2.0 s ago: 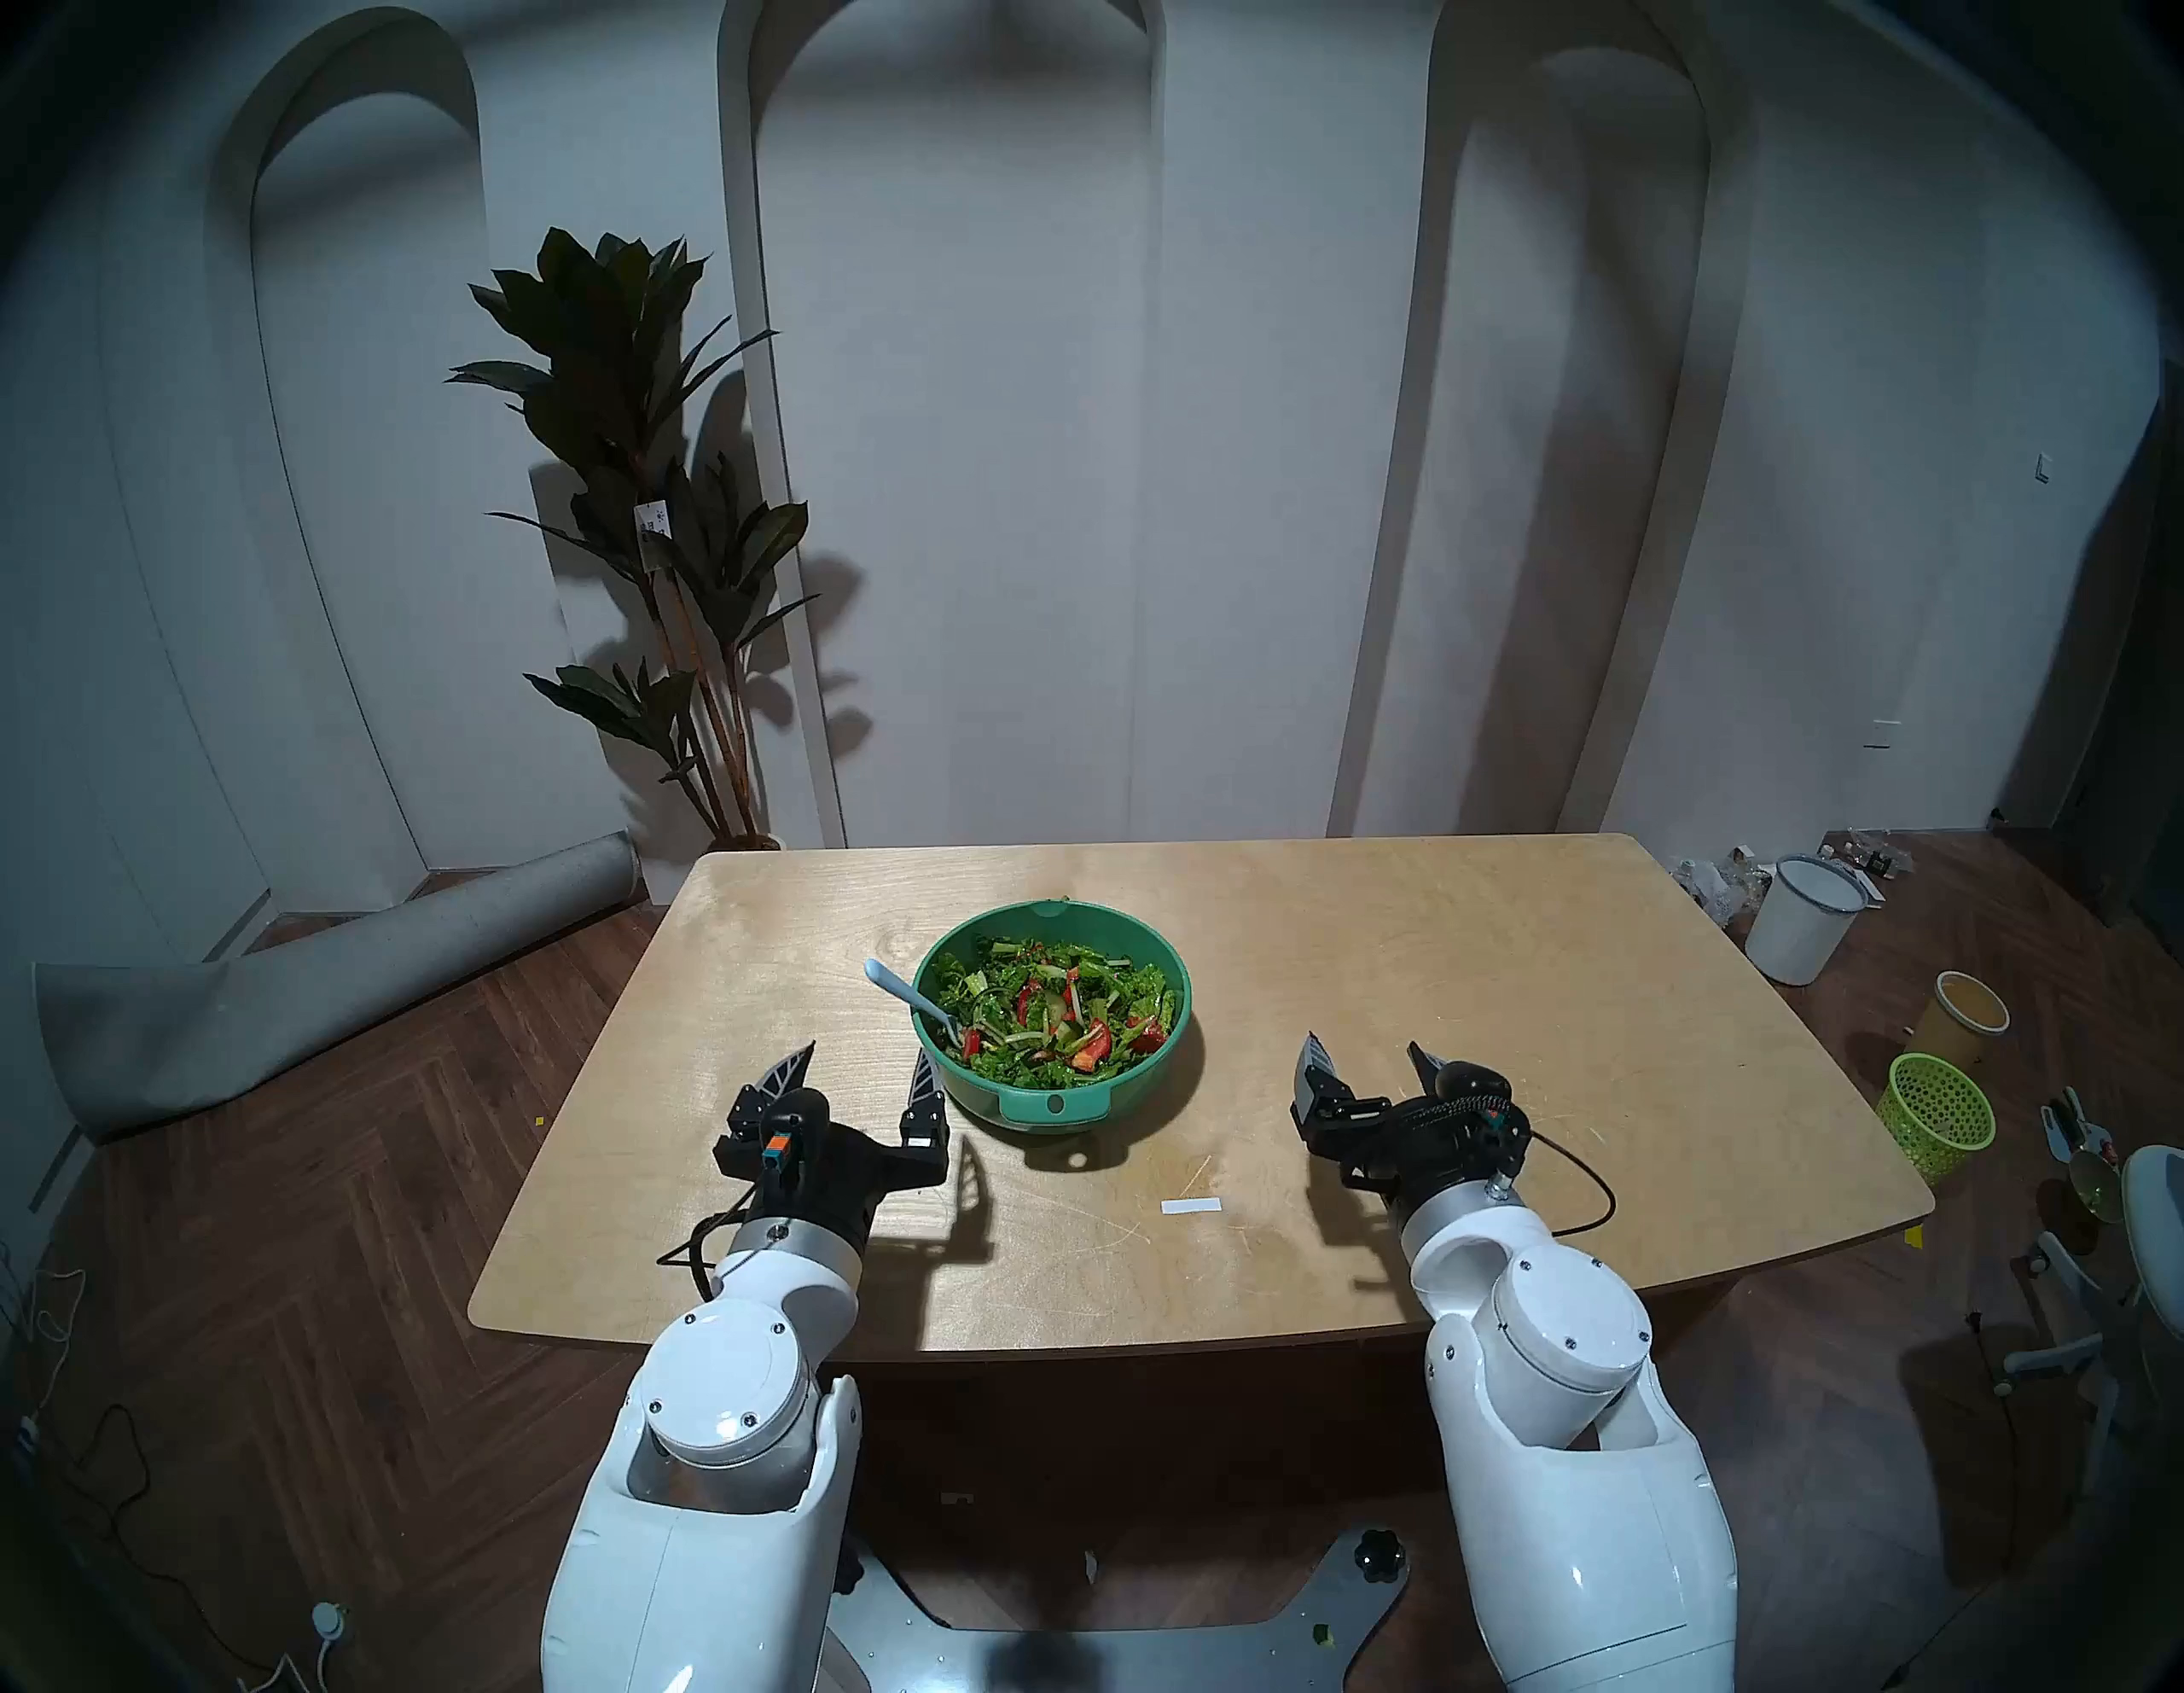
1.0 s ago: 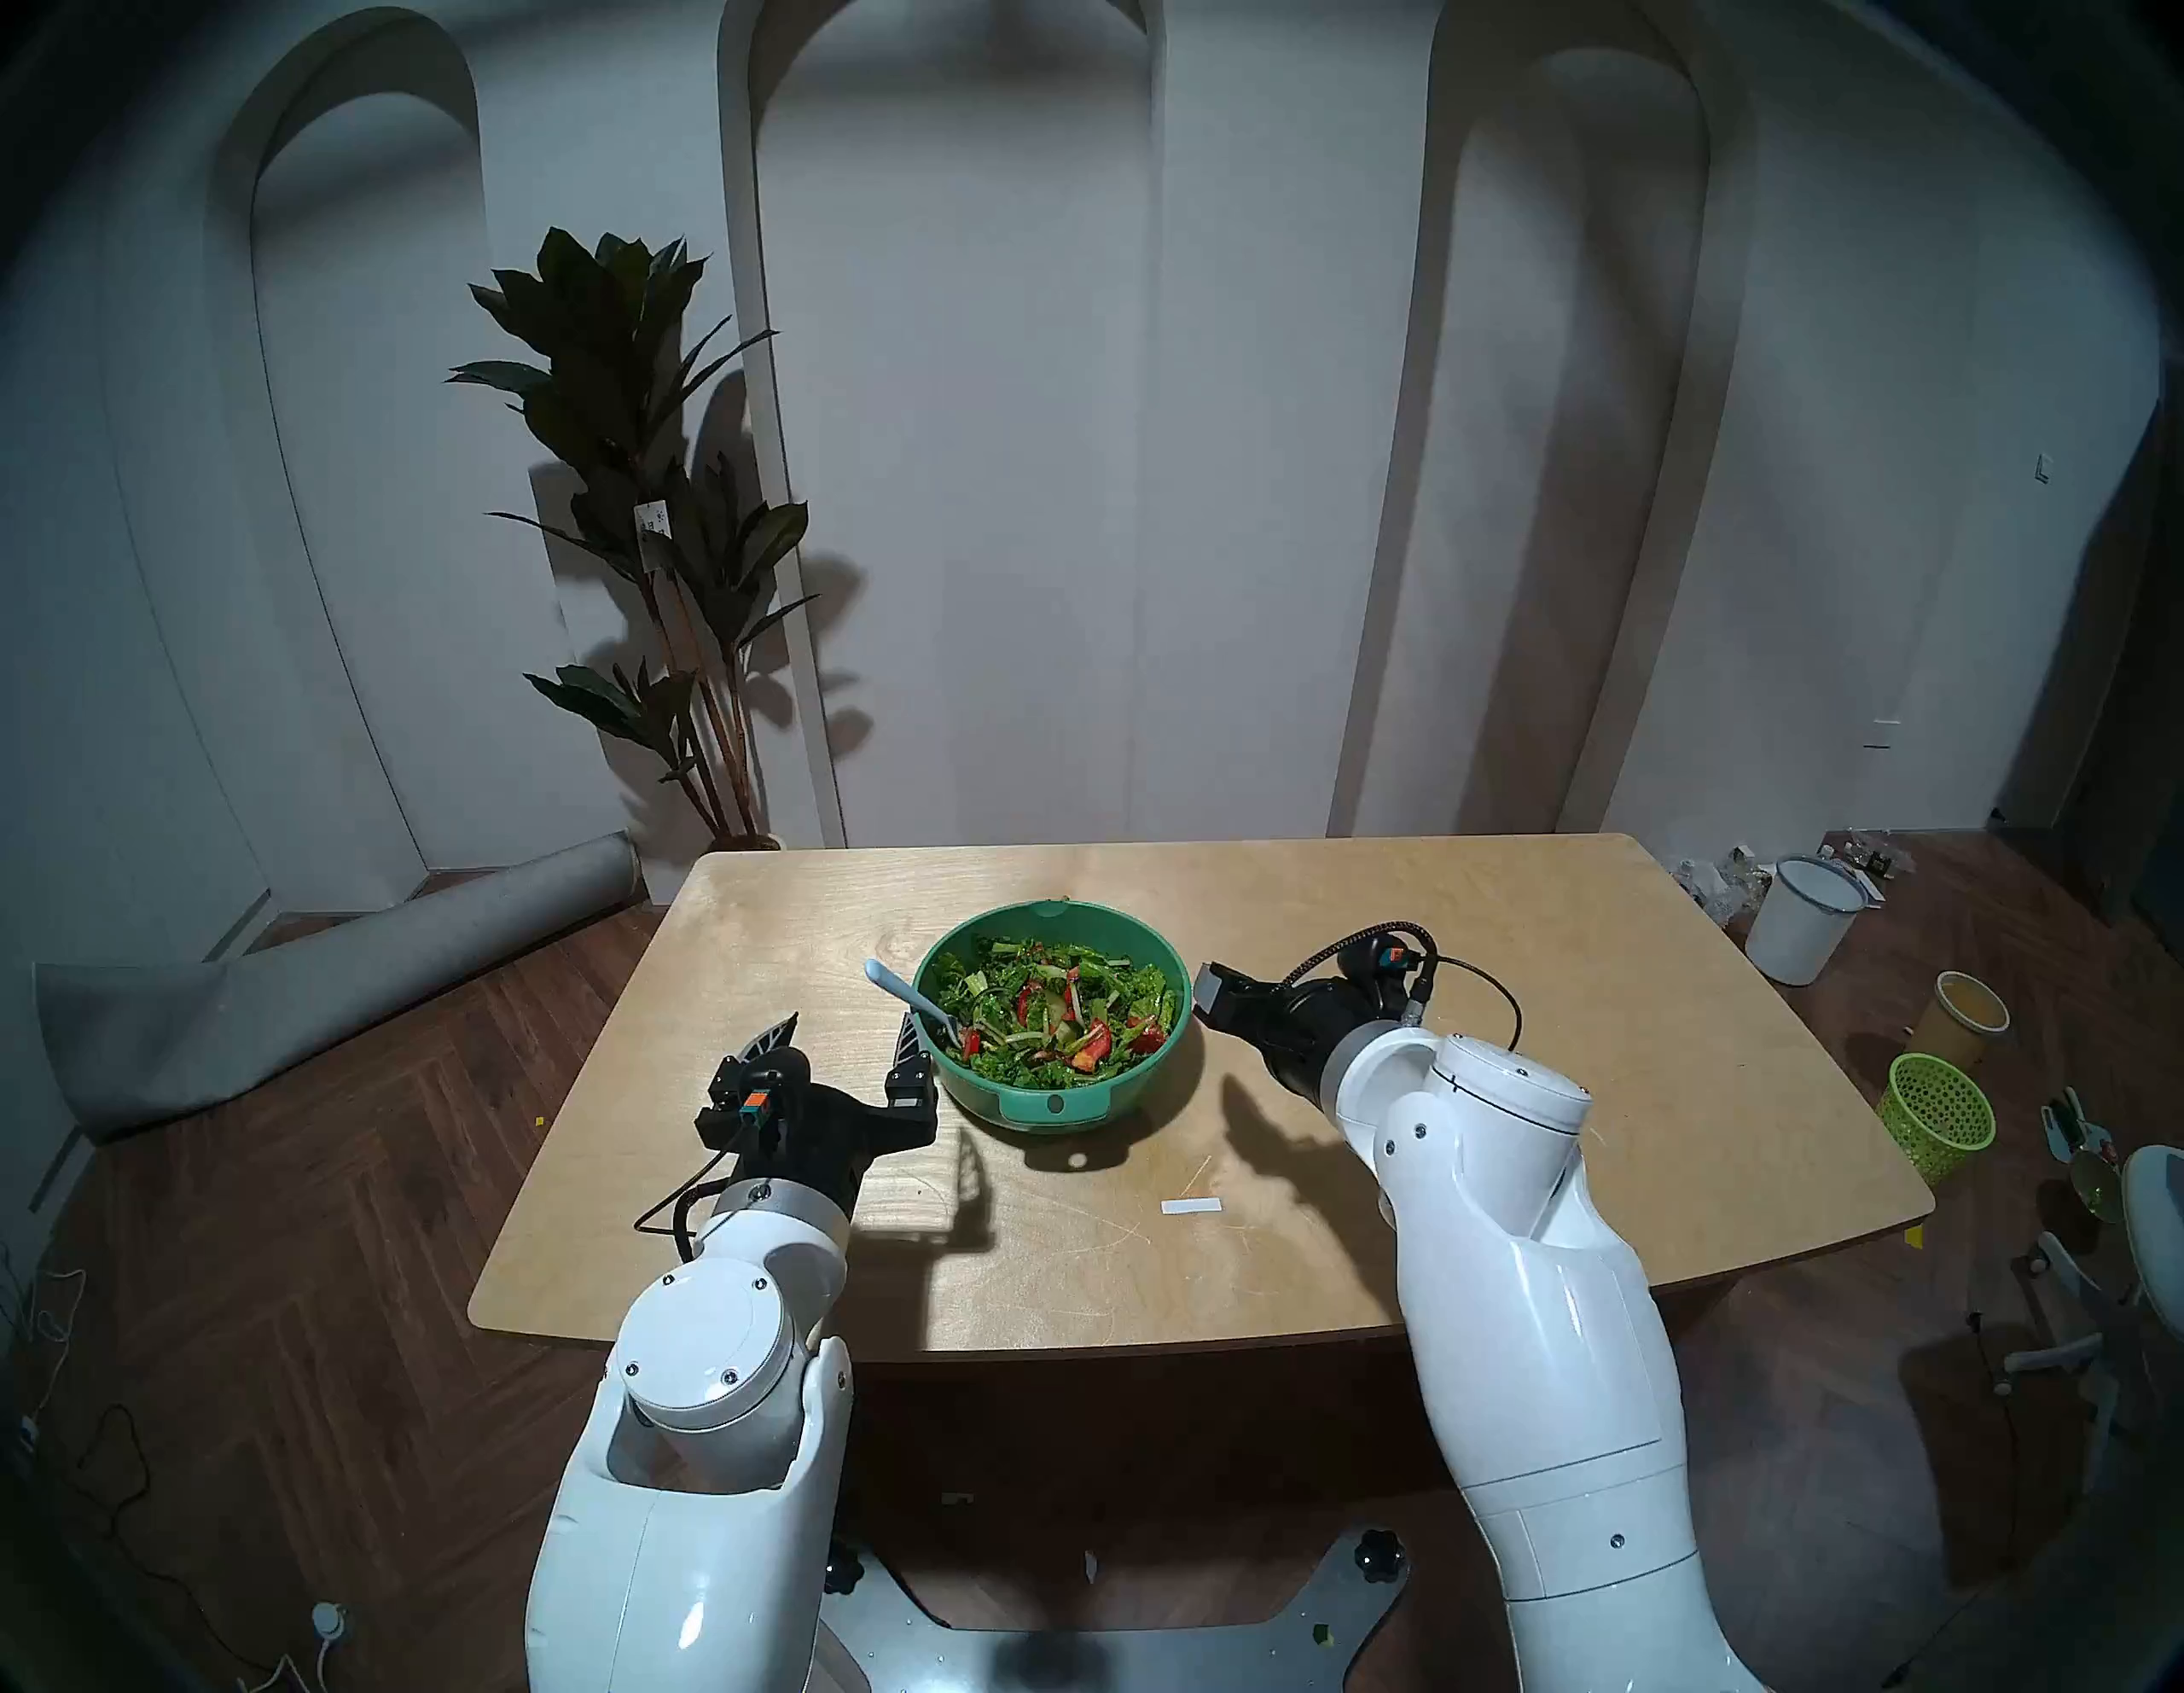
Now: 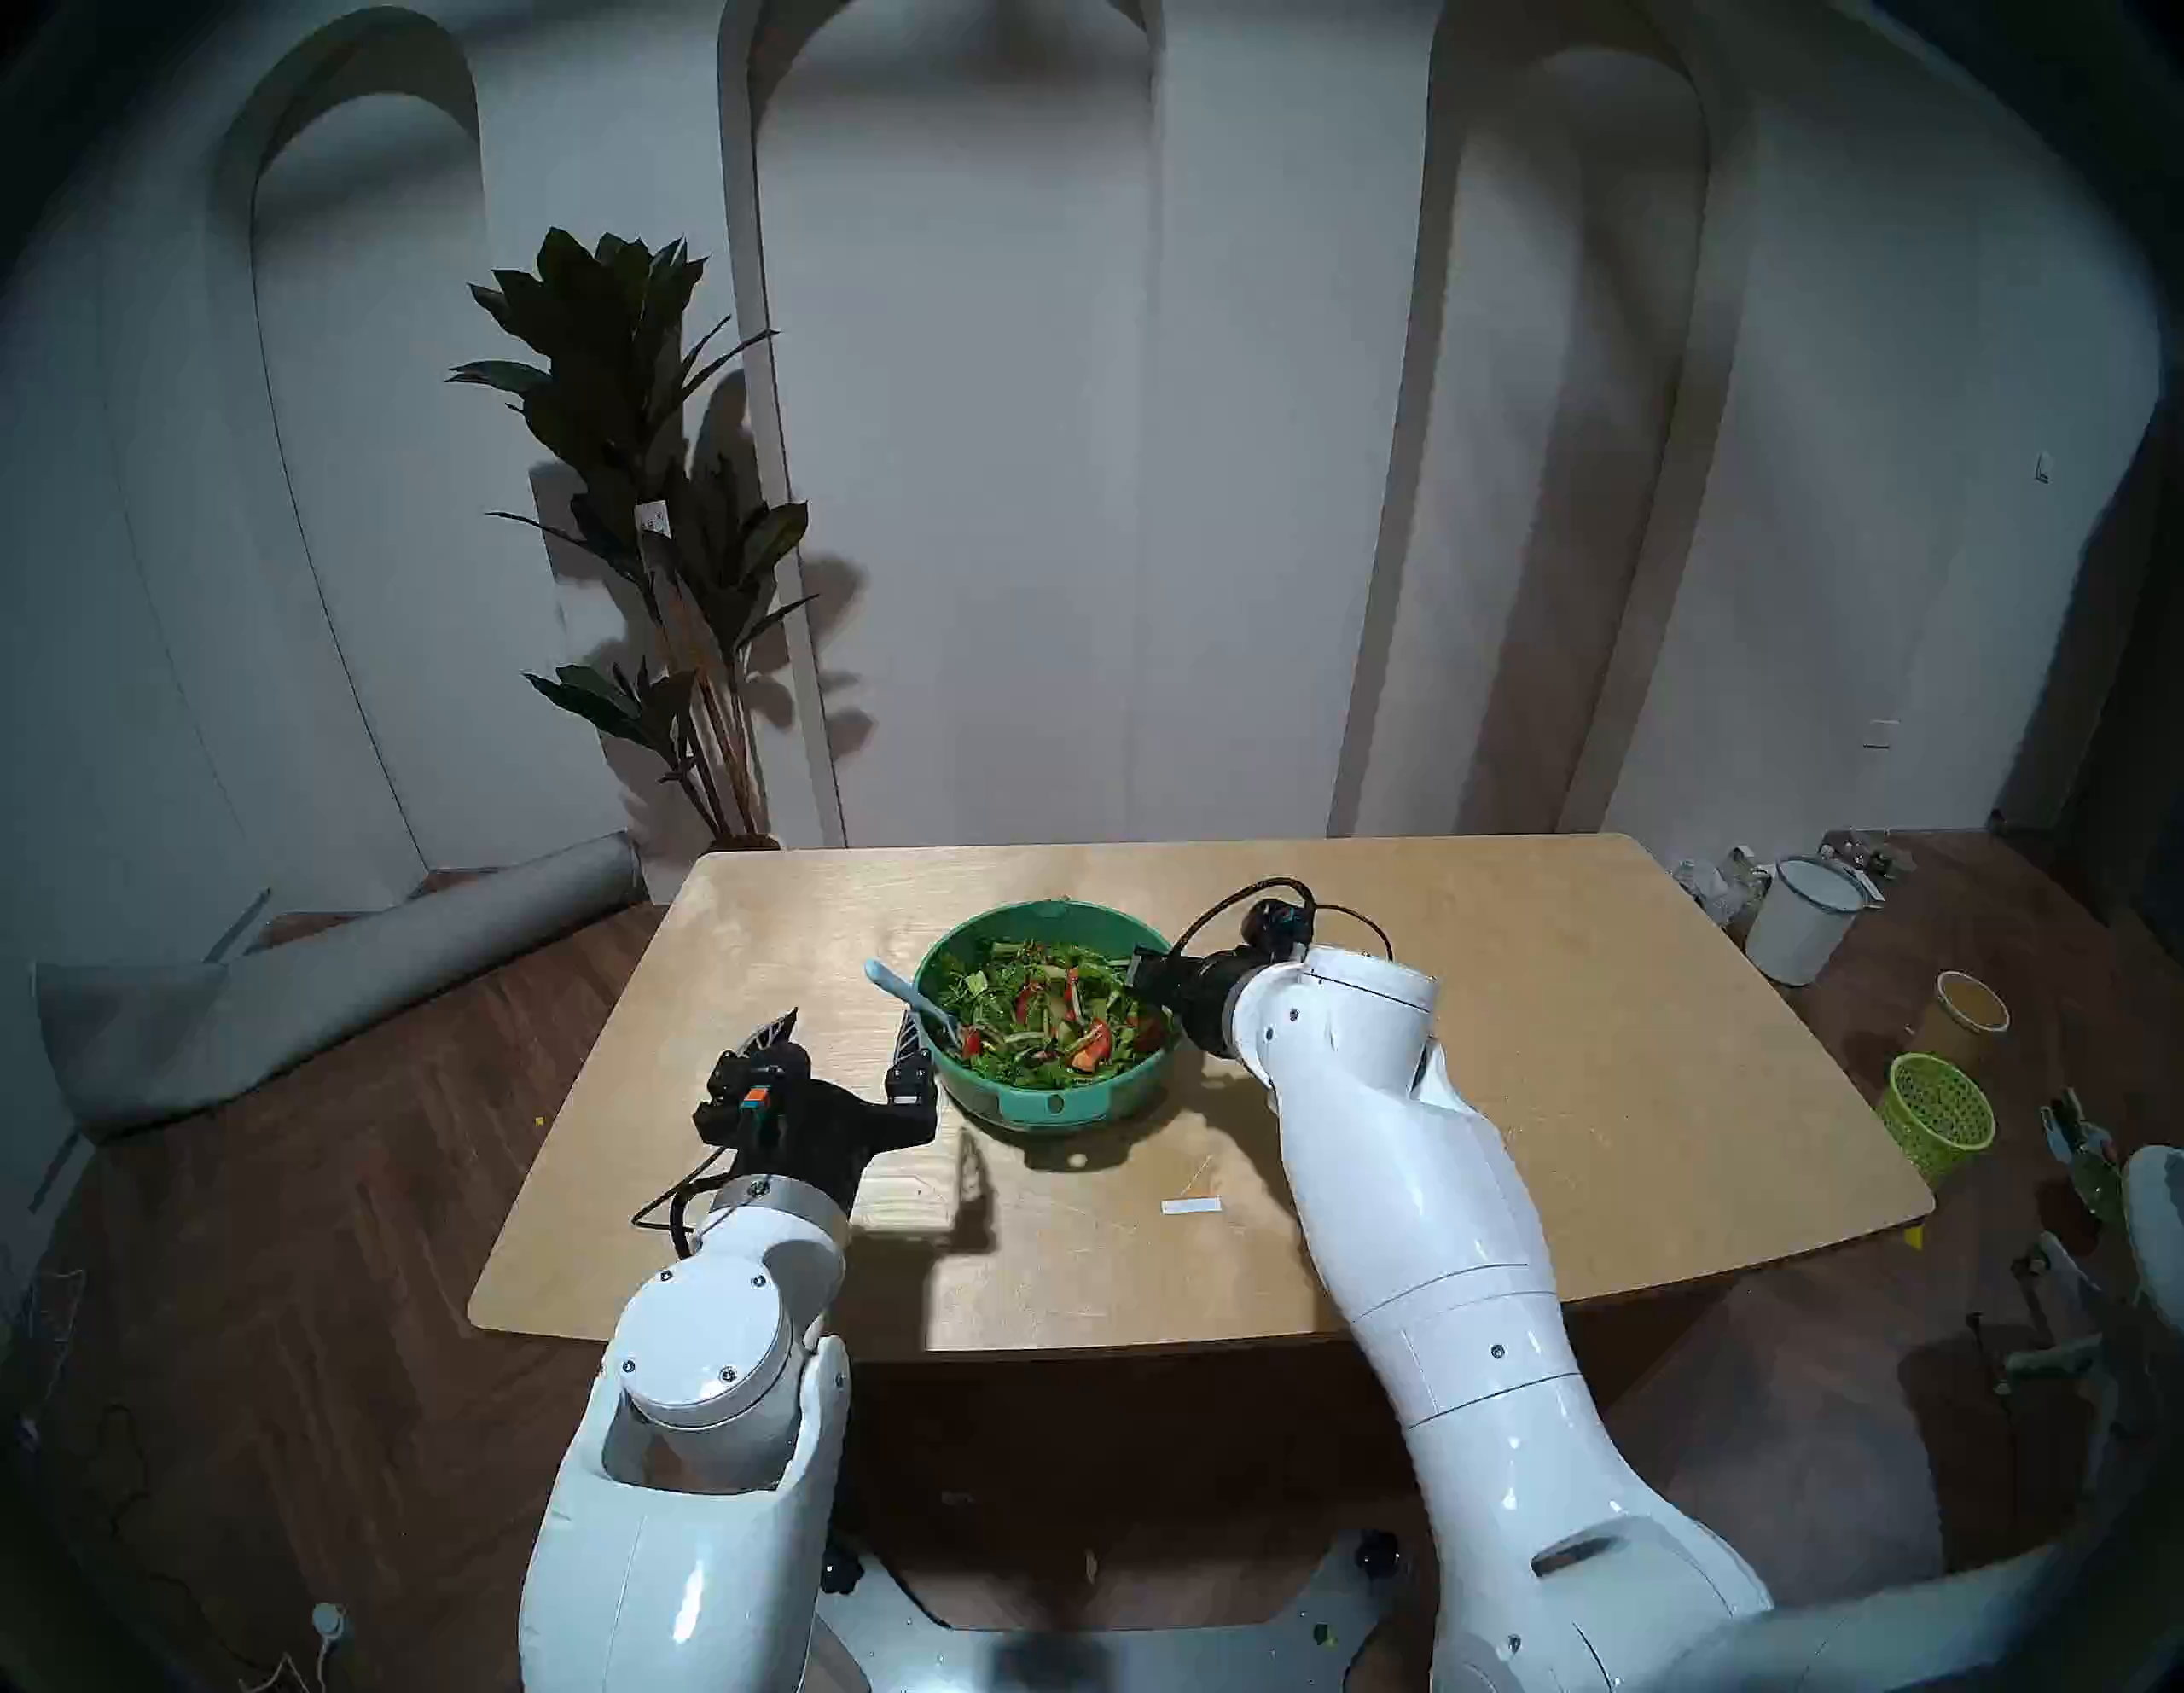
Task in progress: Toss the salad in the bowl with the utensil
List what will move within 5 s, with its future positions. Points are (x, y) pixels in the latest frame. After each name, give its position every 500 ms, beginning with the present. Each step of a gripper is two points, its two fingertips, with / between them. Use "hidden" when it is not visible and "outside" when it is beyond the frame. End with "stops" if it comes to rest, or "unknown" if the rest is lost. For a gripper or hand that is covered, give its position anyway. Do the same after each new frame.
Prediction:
left gripper: (798, 1007)/(911, 1007) (798, 1005)/(911, 1007) (798, 1003)/(911, 1007) (798, 1003)/(911, 1007) (798, 1003)/(911, 1007) (802, 1003)/(913, 1002) (811, 1003)/(917, 989) (821, 1003)/(921, 975) (842, 1001)/(937, 969) (859, 993)/(936, 964) (879, 984)/(917, 967)

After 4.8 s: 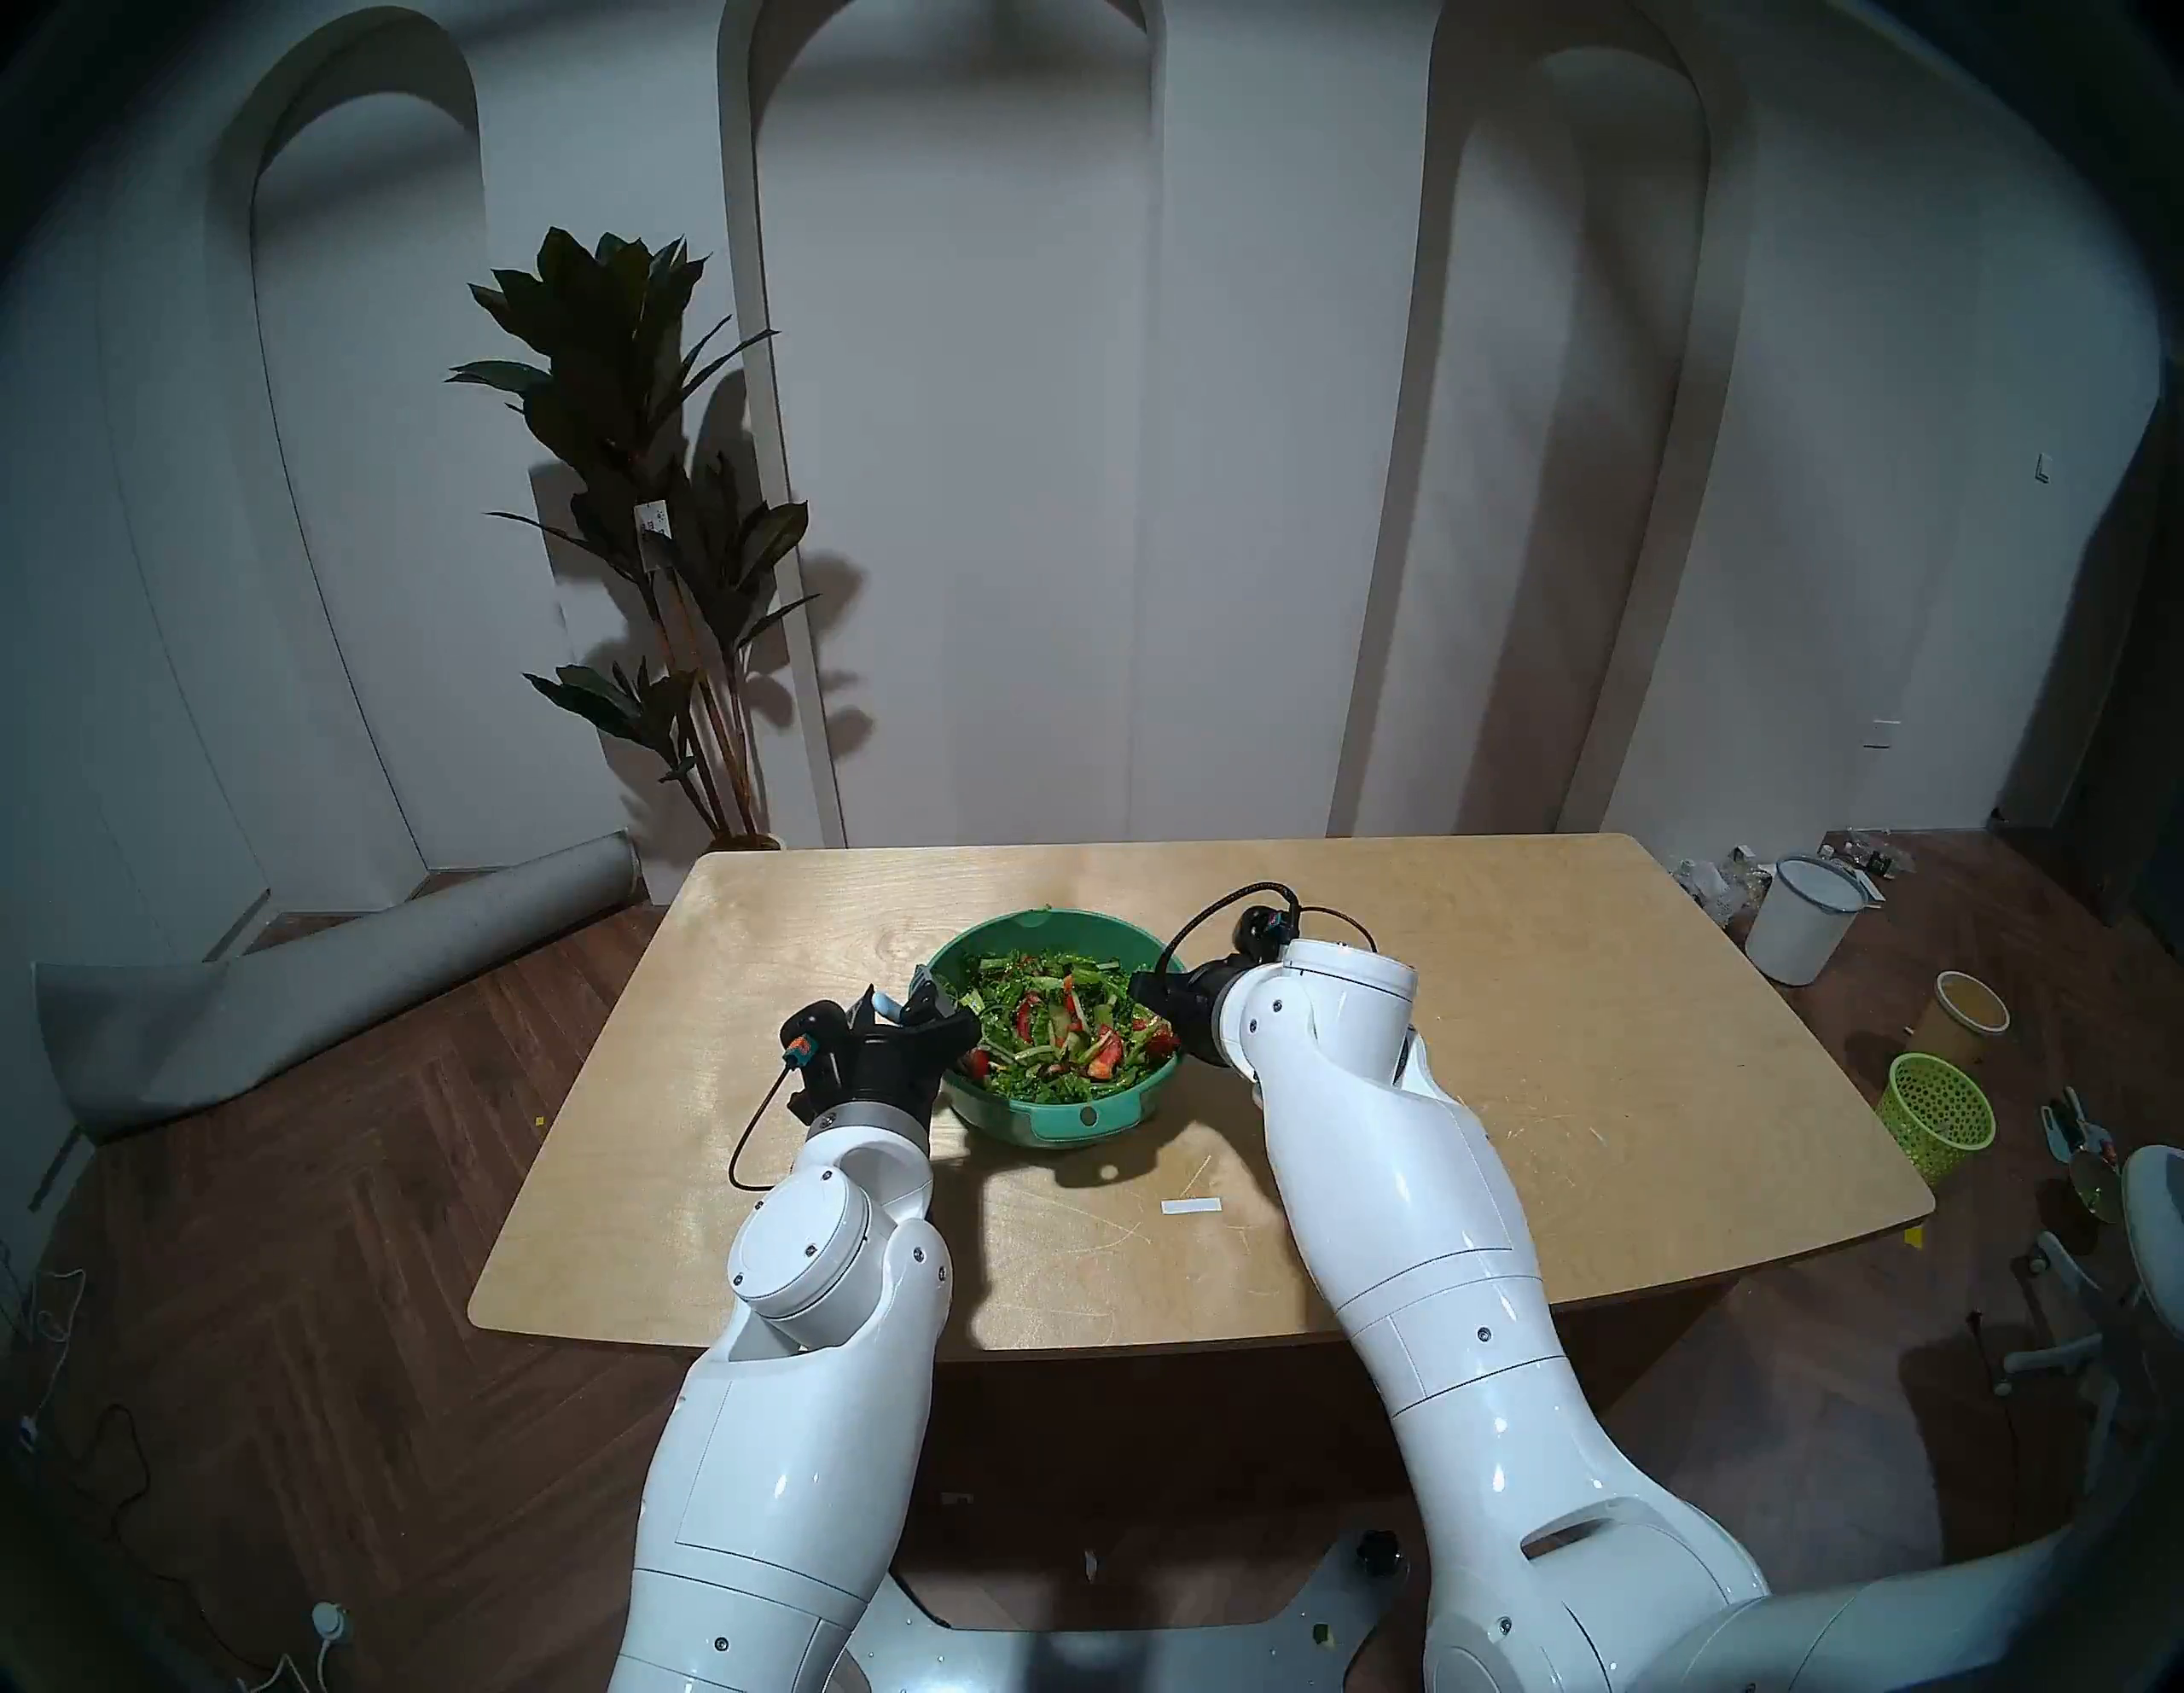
light blue spoon: (942, 1034) (947, 1029) (973, 1004) (1005, 967) (1013, 952) (1000, 966) (1007, 976) (1021, 988) (1041, 983) (1071, 959) (1089, 962)
left gripper: (874, 987)/(921, 966) (888, 979)/(909, 968) (930, 939)/(940, 934) (982, 886)/(992, 883) (1002, 865)/(1013, 863) (993, 881)/(1003, 884) (1010, 898)/(1020, 901) (1034, 915)/(1042, 921) (1051, 908)/(1058, 915) (1078, 884)/(1085, 894) (1095, 887)/(1099, 898)

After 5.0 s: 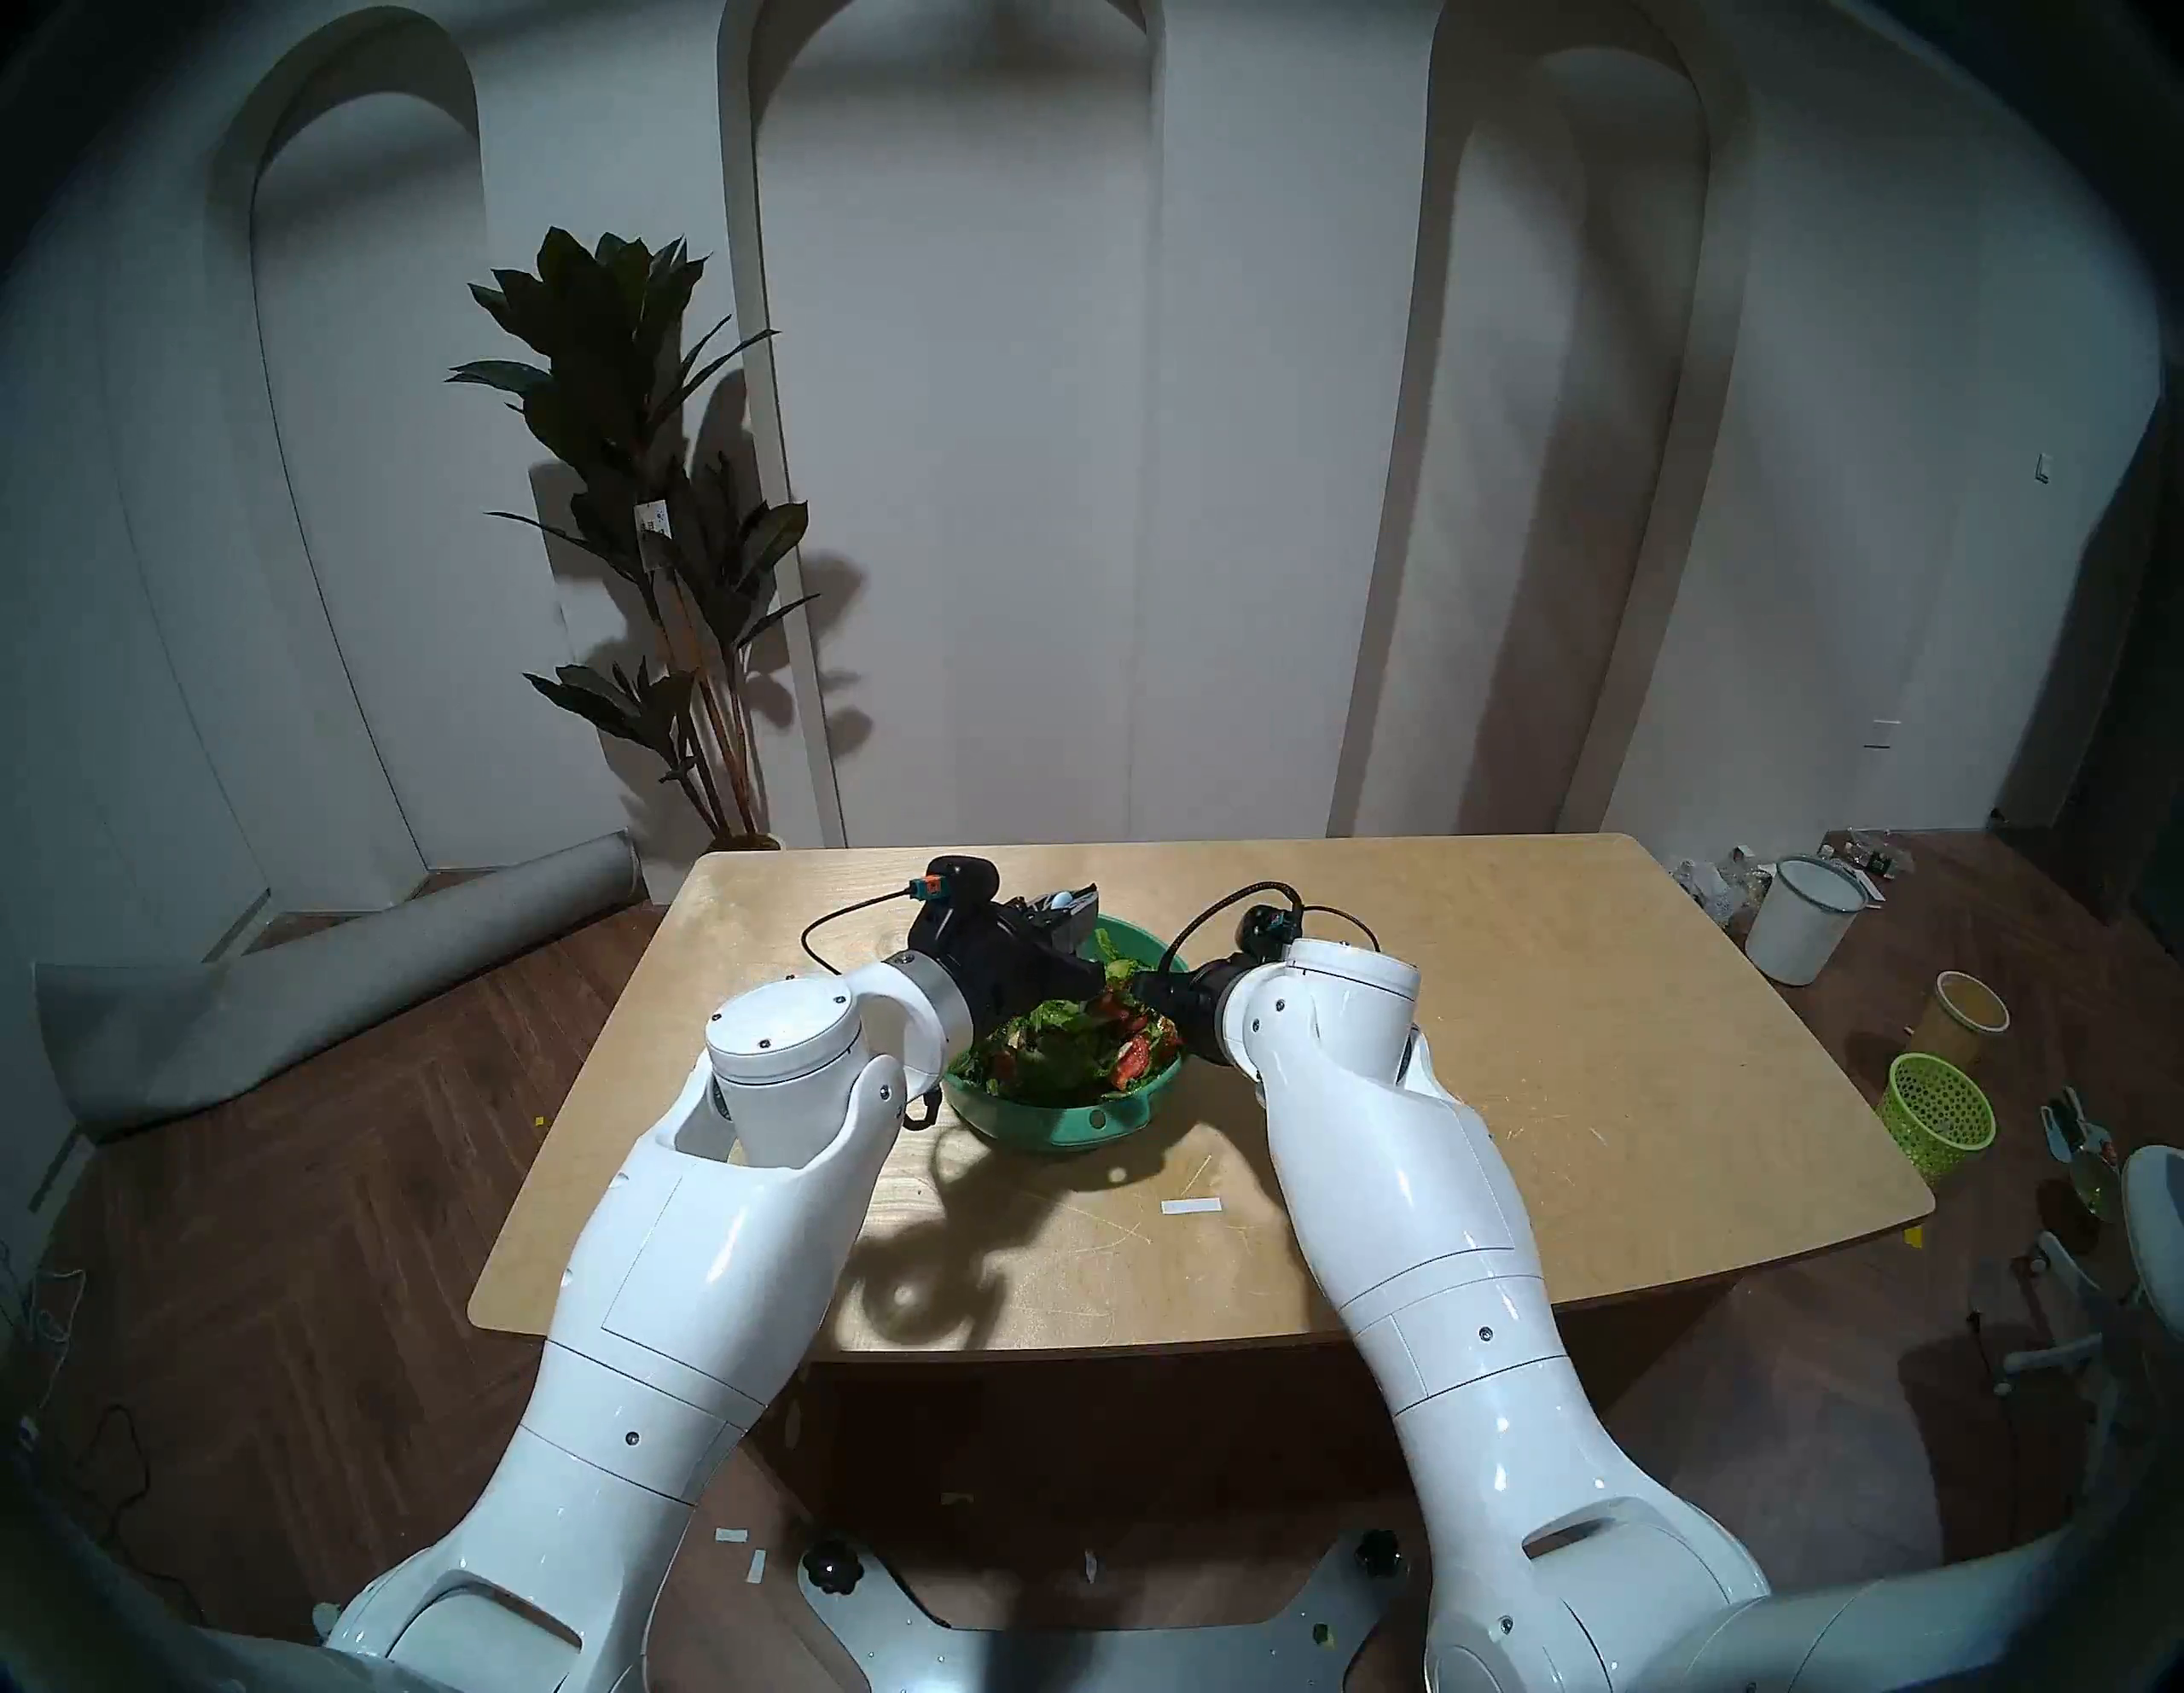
light blue spoon: (1089, 962) (1087, 985) (1086, 1008) (1085, 1031) (1083, 1026) (1061, 1018) (1031, 999) (1019, 982) (1016, 969) (1016, 956) (1025, 934)
left gripper: (1095, 887)/(1099, 898) (1105, 912)/(1108, 923) (1114, 937)/(1117, 948) (1123, 962)/(1126, 973) (1101, 948)/(1107, 958) (1067, 932)/(1074, 942) (1043, 913)/(1050, 921) (1036, 897)/(1042, 904) (1033, 884)/(1040, 891) (1034, 870)/(1042, 876) (1045, 844)/(1055, 848)

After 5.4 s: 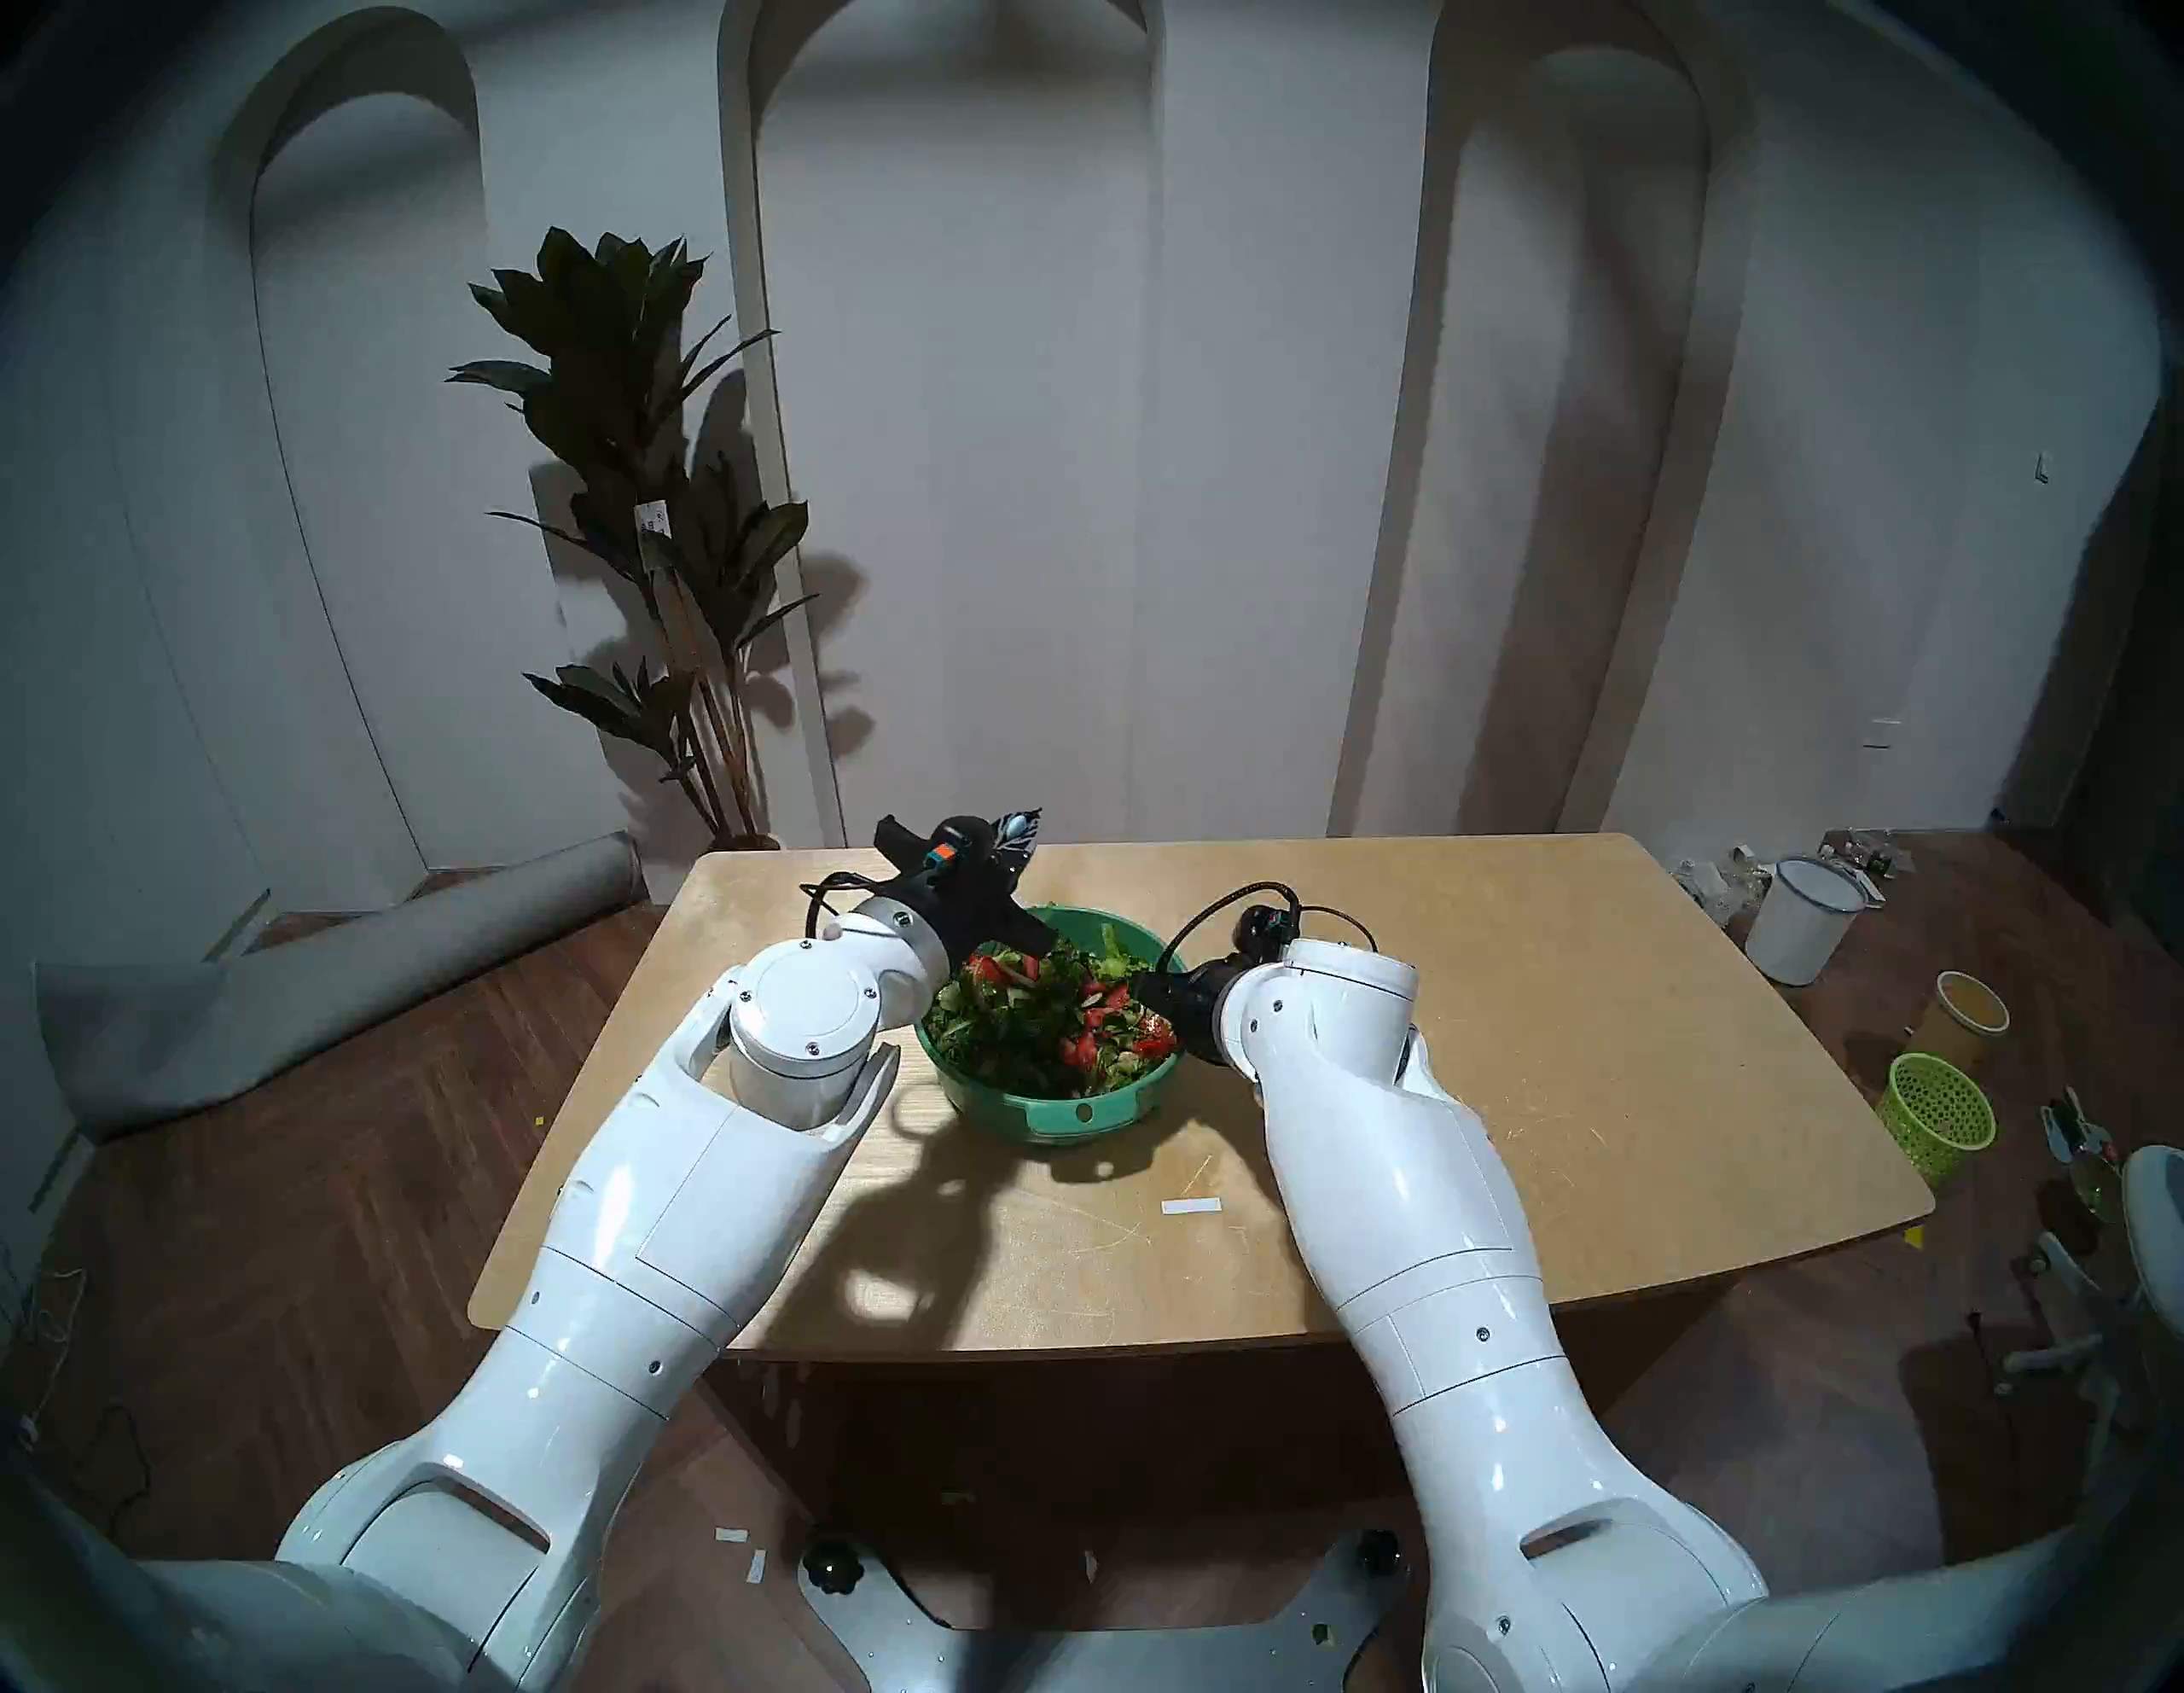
light blue spoon: (1017, 901) (1011, 914) (1006, 926) (1000, 939) (991, 948) (998, 965) (994, 962) (998, 951) (1031, 932) (1082, 908) (1061, 898)
left gripper: (1034, 809)/(1041, 812) (1017, 826)/(1025, 828) (1000, 843)/(1009, 844) (983, 860)/(993, 860) (971, 866)/(981, 866) (983, 889)/(993, 889) (972, 889)/(982, 889) (967, 878)/(977, 877) (996, 853)/(1007, 850) (1068, 823)/(1078, 819) (1070, 812)/(1078, 816)

